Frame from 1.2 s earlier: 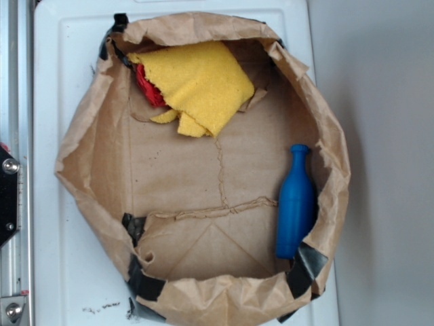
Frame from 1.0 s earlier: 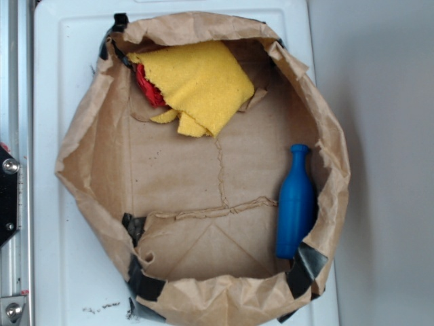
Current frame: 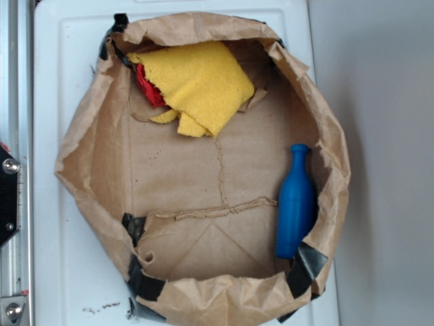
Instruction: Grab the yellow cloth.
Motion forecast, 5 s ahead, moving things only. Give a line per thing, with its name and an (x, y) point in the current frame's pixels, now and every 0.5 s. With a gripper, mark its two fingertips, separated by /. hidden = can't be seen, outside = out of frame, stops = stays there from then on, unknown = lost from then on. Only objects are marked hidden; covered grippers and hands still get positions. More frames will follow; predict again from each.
yellow cloth: (196, 85) (196, 85) (196, 85) (196, 85) (196, 85) (196, 85) (197, 84) hidden hidden hidden (181, 121)
black robot gripper: outside outside (136, 143)/(136, 216) (184, 129)/(184, 194) (188, 126)/(186, 188) (186, 119)/(183, 179) (201, 85)/(198, 141) (204, 74)/(199, 117) (199, 79)/(192, 102) (193, 86)/(190, 100) (191, 88)/(189, 101)

